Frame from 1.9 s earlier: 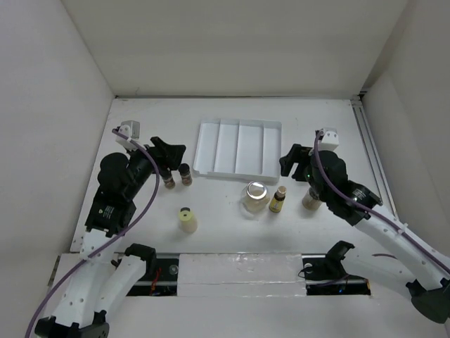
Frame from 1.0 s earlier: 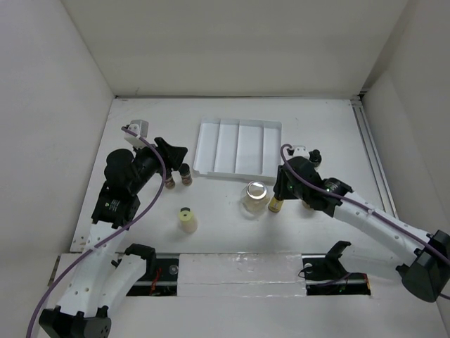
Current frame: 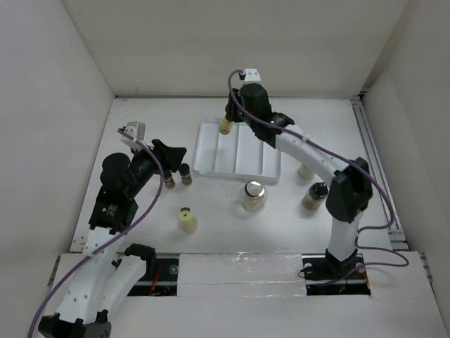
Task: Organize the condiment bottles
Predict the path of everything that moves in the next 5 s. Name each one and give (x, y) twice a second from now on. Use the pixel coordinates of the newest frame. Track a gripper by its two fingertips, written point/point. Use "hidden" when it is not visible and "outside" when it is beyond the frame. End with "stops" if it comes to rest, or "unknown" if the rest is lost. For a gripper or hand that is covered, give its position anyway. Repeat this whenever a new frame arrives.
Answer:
wide glass jar with silver lid: (254, 196) (254, 196) (254, 196) (254, 196) (254, 196) (251, 196) (246, 191) (247, 142) (252, 127) stops
robot's left gripper: (172, 147)/(184, 147) (172, 147)/(184, 148) (172, 148)/(185, 148) (175, 149)/(189, 150) (179, 155)/(196, 156) stops
robot's right gripper: (228, 107)/(235, 107) (225, 107)/(232, 106) (222, 108)/(235, 106) (232, 98)/(254, 95) (244, 189)/(266, 181) (243, 192)/(263, 186) (239, 197)/(256, 188) (239, 134)/(256, 130) (248, 124)/(263, 118) (244, 128)/(258, 122) (243, 125)/(261, 116)

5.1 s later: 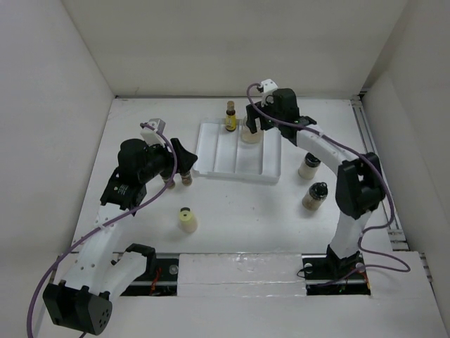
black-capped shaker of white powder: (310, 165) (310, 165) (309, 165) (296, 161) (281, 136) (275, 131) stops
robot's right gripper: (246, 124)/(264, 116) (306, 135)/(327, 143) (307, 148)/(320, 153) (303, 145)/(309, 147) (279, 119)/(285, 120) (276, 114)/(282, 115) (270, 109)/(290, 113) (292, 149)/(312, 158) (316, 174)/(333, 185) (321, 177)/(332, 185) (318, 182)/(324, 185)

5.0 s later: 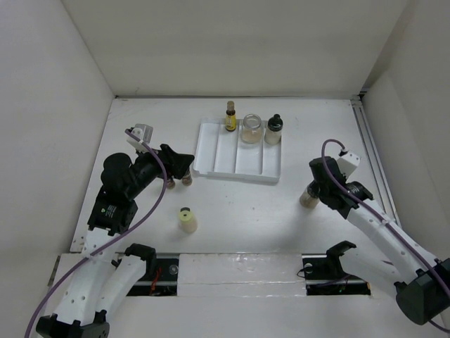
black-capped shaker of brown spice: (312, 194) (275, 130) (226, 119) (211, 121) (208, 127) stops
small black-lidded spice jar: (186, 175) (186, 175) (186, 175) (186, 175) (186, 175) (186, 175) (186, 175) (186, 174) (195, 158) (224, 130) (226, 137)
robot's left gripper: (175, 151)/(193, 155) (176, 151)/(194, 154) (171, 149)/(189, 151) (169, 149)/(187, 150) (168, 149)/(187, 149) (142, 148)/(161, 142) (140, 149)/(159, 141) (143, 149)/(162, 142) stops
robot's right gripper: (318, 181)/(324, 185) (286, 118)/(293, 121) (213, 99)/(220, 98) (208, 112)/(214, 110) (199, 117)/(214, 113) (200, 124)/(206, 121) (184, 177)/(196, 166) (180, 176)/(188, 169) (186, 153)/(194, 147) (221, 133)/(230, 130) (224, 134)/(233, 132)

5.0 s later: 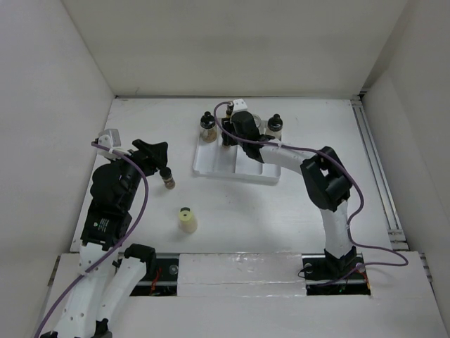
small black-lidded spice jar: (167, 178) (167, 178) (167, 178) (167, 178) (166, 177) (173, 173) (204, 161) (230, 151) (226, 149) (226, 149) hidden
robot's left gripper: (146, 148)/(165, 142) (146, 148)/(165, 142) (146, 147)/(165, 142) (126, 152)/(143, 140) (125, 153)/(142, 141) (129, 151)/(146, 141) (144, 148)/(163, 142) (164, 151)/(184, 148) (164, 151)/(184, 148) (164, 151)/(184, 148) (154, 149)/(174, 146)
robot's right gripper: (224, 134)/(233, 132) (221, 127)/(233, 125) (219, 128)/(234, 124) (178, 176)/(189, 165) (159, 183)/(168, 171) (160, 178)/(167, 172) (198, 138)/(205, 132) (226, 149)/(234, 146) (221, 145)/(231, 142) (220, 148)/(236, 144) (209, 156)/(212, 155)

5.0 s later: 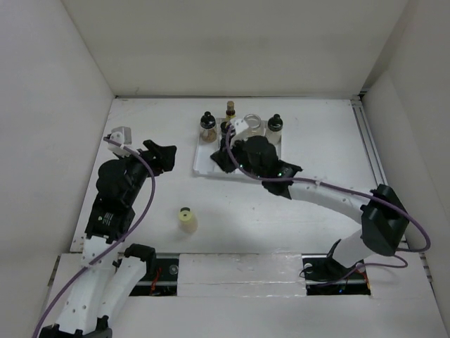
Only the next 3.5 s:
cream bottle with pale yellow cap: (187, 220) (187, 220) (185, 217) (190, 210) (224, 180) (247, 158) (249, 155) (250, 152)
robot's left gripper: (154, 149)/(174, 146) (148, 148)/(169, 143) (148, 148)/(169, 143) (148, 148)/(168, 143) (172, 151)/(191, 149) (174, 155)/(193, 153) stops
robot's right gripper: (209, 157)/(212, 155) (187, 226)/(198, 208) (179, 221)/(191, 204) (179, 214)/(187, 203) (228, 150)/(241, 146) (245, 149)/(258, 149) (243, 146)/(259, 145) (244, 128)/(268, 128)

